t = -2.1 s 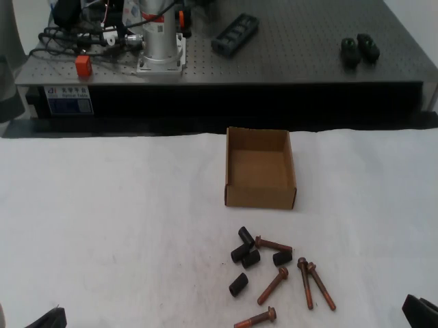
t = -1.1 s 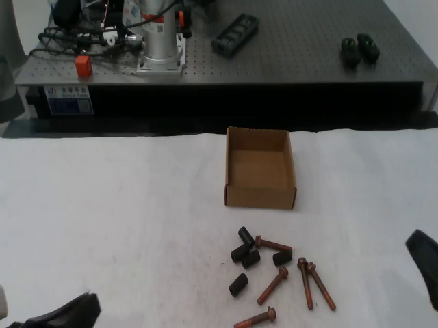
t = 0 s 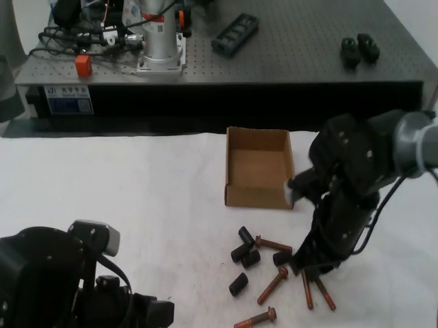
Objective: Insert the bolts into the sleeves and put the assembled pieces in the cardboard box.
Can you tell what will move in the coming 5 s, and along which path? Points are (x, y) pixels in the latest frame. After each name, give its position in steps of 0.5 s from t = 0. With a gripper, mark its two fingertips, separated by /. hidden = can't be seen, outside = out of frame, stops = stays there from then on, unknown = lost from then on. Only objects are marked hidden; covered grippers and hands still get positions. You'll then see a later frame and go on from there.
copper-colored bolt: (322, 286) (322, 286) (320, 276) (351, 261) (369, 251) (366, 251) (332, 180) (310, 177) (293, 196) (276, 214) (262, 167)
black sleeve: (238, 284) (238, 284) (238, 284) (238, 284) (239, 284) (241, 284) (260, 243) (267, 231) (269, 229) (272, 227) (262, 164)
left gripper: (142, 307)/(163, 317) (144, 309)/(164, 318) (159, 287)/(178, 297) (205, 280)/(222, 291) (233, 277)/(247, 289) (235, 280)/(245, 291) (256, 241)/(264, 253) (265, 228)/(272, 242) (269, 224)/(275, 240) (274, 221)/(279, 238) (262, 161)/(270, 172)
right gripper: (311, 277)/(325, 269) (315, 289)/(328, 279) (314, 277)/(324, 271) (344, 260)/(355, 254) (361, 250)/(372, 243) (358, 249)/(369, 242) (325, 177)/(332, 162) (304, 172)/(309, 155) (288, 188)/(293, 170) (272, 205)/(276, 186) (317, 191)/(323, 169)

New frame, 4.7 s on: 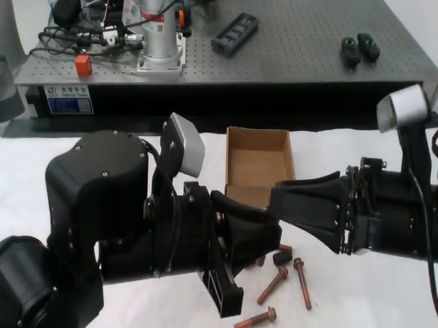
copper-colored bolt: (270, 225) (256, 128) (272, 164) (273, 168) (273, 171) (273, 173) (273, 173) (273, 173) hidden hidden hidden
copper-colored bolt: (303, 283) (303, 283) (303, 283) (303, 283) (303, 283) (304, 283) (306, 282) (308, 282) (330, 250) (336, 247) (310, 199)
black sleeve: (271, 226) (257, 123) (273, 159) (274, 163) (274, 167) (274, 168) (274, 168) (274, 168) hidden hidden hidden
black sleeve: (250, 258) (250, 258) (250, 258) (250, 258) (250, 258) (250, 258) (250, 258) (250, 258) (250, 258) (248, 260) (258, 234)
left gripper: (274, 220)/(279, 238) (255, 121)/(264, 128) (268, 159)/(277, 162) (236, 160)/(249, 165) (205, 161)/(220, 168) (181, 193)/(196, 201) (178, 237)/(192, 246) (204, 254)/(216, 263) (240, 255)/(251, 264) (242, 262)/(252, 272) (255, 233)/(262, 246)
right gripper: (268, 210)/(276, 184) (350, 178)/(355, 159) (376, 192)/(381, 175) (345, 224)/(355, 214) (313, 256)/(329, 253) (300, 277)/(317, 275) (301, 285)/(314, 281) (303, 283)/(313, 279) (324, 249)/(337, 246) (329, 246)/(342, 243) (304, 194)/(314, 185)

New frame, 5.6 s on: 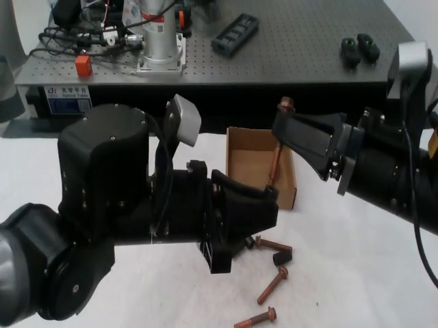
copper-colored bolt: (279, 142) (277, 147) (273, 147) (261, 111) (258, 144) (256, 171) (256, 171) hidden hidden hidden hidden
copper-colored bolt: (273, 245) (273, 245) (273, 245) (273, 245) (273, 245) (273, 245) (273, 245) (273, 245) (280, 240) (305, 208) (319, 190)
black sleeve: (269, 202) (269, 190) (267, 170) (263, 106) (260, 139) (258, 165) (258, 165) hidden hidden hidden (258, 165)
left gripper: (272, 197)/(274, 214) (272, 188)/(276, 203) (270, 169)/(274, 182) (261, 103)/(269, 110) (250, 132)/(265, 137) (233, 155)/(252, 159) (195, 158)/(210, 166) (179, 196)/(194, 202) (190, 217)/(207, 222) (216, 236)/(230, 245) (230, 249)/(242, 259)
right gripper: (273, 132)/(279, 115) (271, 138)/(277, 120) (282, 144)/(288, 125) (344, 128)/(352, 111) (343, 167)/(349, 152) (332, 205)/(339, 193) (286, 235)/(301, 230) (273, 249)/(283, 238) (275, 245)/(283, 236) (300, 211)/(310, 205) (313, 191)/(324, 186)

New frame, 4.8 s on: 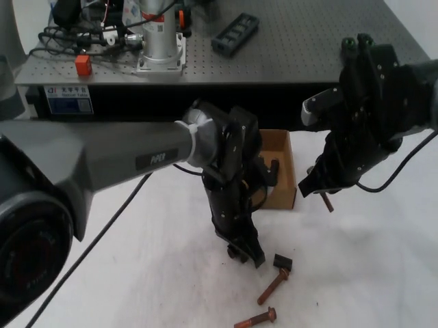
copper-colored bolt: (321, 189) (315, 191) (292, 154) (283, 152) (273, 150) (269, 148) (270, 146) (263, 147) (256, 125) (248, 147) (247, 173)
black sleeve: (236, 248) (233, 250) (237, 191) (248, 192) (258, 194) (263, 190) (264, 183) (260, 161) (256, 122) (249, 141) (248, 168)
left gripper: (231, 248)/(244, 259) (229, 249)/(237, 258) (235, 190)/(243, 199) (246, 189)/(254, 199) (258, 188)/(264, 199) (264, 184)/(270, 194) (266, 176)/(272, 187) (263, 154)/(269, 164) (255, 119)/(262, 126) (244, 140)/(254, 145) (231, 147)/(245, 151)
right gripper: (315, 191)/(326, 186) (309, 191)/(320, 187) (286, 150)/(292, 139) (277, 147)/(282, 134) (267, 143)/(273, 130) (264, 140)/(269, 126) (264, 138)/(270, 124) (267, 139)/(274, 121) (318, 112)/(325, 94) (347, 109)/(354, 92) (327, 162)/(334, 147)

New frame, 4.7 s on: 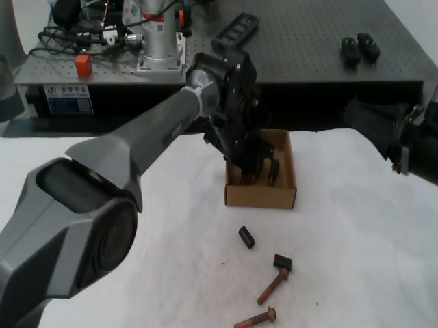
copper-colored bolt: (274, 286) (274, 286) (275, 286) (282, 284) (282, 283) (282, 283) (283, 282) (283, 282) (277, 218) (269, 139) (269, 127)
black sleeve: (283, 262) (283, 262) (283, 262) hidden hidden hidden hidden hidden hidden (266, 207) (267, 186)
left gripper: (240, 166)/(251, 170) (225, 134)/(241, 139) (189, 206)/(204, 212) (174, 256)/(190, 261) (187, 260)/(205, 264) (228, 247)/(240, 256) (252, 261)/(262, 270) (275, 274)/(284, 284) (276, 208)/(282, 219) (270, 123)/(273, 136) (271, 109)/(274, 122)
right gripper: (344, 119)/(352, 101) (315, 191)/(323, 178) (284, 253)/(299, 249) (283, 271)/(291, 258) (285, 256)/(294, 248) (309, 208)/(319, 204) (330, 181)/(339, 174) (352, 154)/(359, 145) (318, 180)/(322, 168) (270, 218)/(272, 203) (261, 204)/(263, 189)

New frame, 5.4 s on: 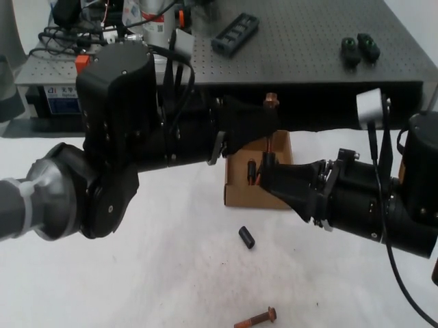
copper-colored bolt: (261, 172) hidden hidden hidden (270, 174) (270, 174) hidden hidden hidden hidden (270, 174)
copper-colored bolt: (251, 173) hidden hidden hidden (237, 175) stops
copper-colored bolt: (270, 131) hidden hidden hidden (255, 171) (255, 171) hidden hidden hidden hidden (255, 171)
copper-colored bolt: (256, 319) (256, 319) (256, 319) (256, 319) (256, 318) (200, 275) (195, 256) (191, 236) (186, 217) (209, 182) (232, 148)
black sleeve: (251, 169) hidden hidden hidden (237, 171) (235, 172) stops
black sleeve: (268, 165) hidden hidden hidden (254, 166) (254, 166) hidden hidden hidden hidden (254, 166)
black sleeve: (246, 237) hidden hidden hidden hidden (246, 237) (246, 232) (246, 226) (246, 221) (239, 214) (231, 207)
left gripper: (273, 112)/(276, 125) (264, 180)/(273, 191) (254, 248)/(270, 258) (245, 316)/(267, 324) (255, 312)/(261, 324) (197, 270)/(206, 279) (195, 246)/(203, 255) (192, 222)/(200, 231) (190, 197)/(196, 207) (214, 159)/(219, 170) (239, 120)/(242, 132)
right gripper: (261, 182)/(265, 168) (258, 176)/(264, 166) (254, 169)/(263, 164) (251, 163)/(263, 162) (249, 118)/(272, 121) (245, 139)/(263, 142) (244, 169)/(259, 167) (244, 198)/(255, 193) (243, 227)/(252, 218) (234, 225)/(239, 213) (224, 224)/(226, 208)

